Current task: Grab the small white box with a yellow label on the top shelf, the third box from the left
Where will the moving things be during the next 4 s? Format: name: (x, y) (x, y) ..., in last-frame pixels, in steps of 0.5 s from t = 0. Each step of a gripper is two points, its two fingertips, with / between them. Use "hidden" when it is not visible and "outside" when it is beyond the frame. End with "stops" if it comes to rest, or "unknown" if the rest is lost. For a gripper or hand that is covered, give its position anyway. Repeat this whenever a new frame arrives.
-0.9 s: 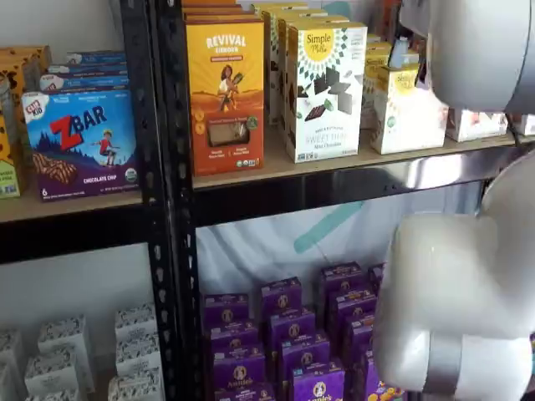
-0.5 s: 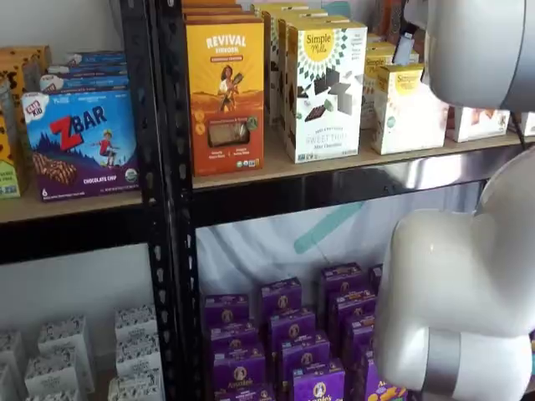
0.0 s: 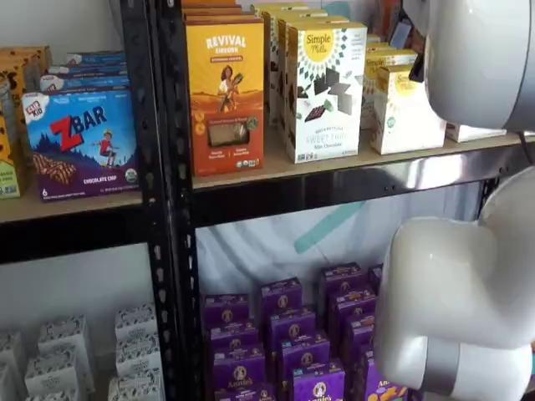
robot gripper: (397, 47)/(415, 80) (396, 57)/(417, 87) (396, 64)/(418, 94) (395, 72)/(418, 102) (395, 78)/(417, 107) (397, 82)/(415, 107) (401, 89)/(414, 106) (404, 94)/(413, 106) (406, 94)/(414, 105)

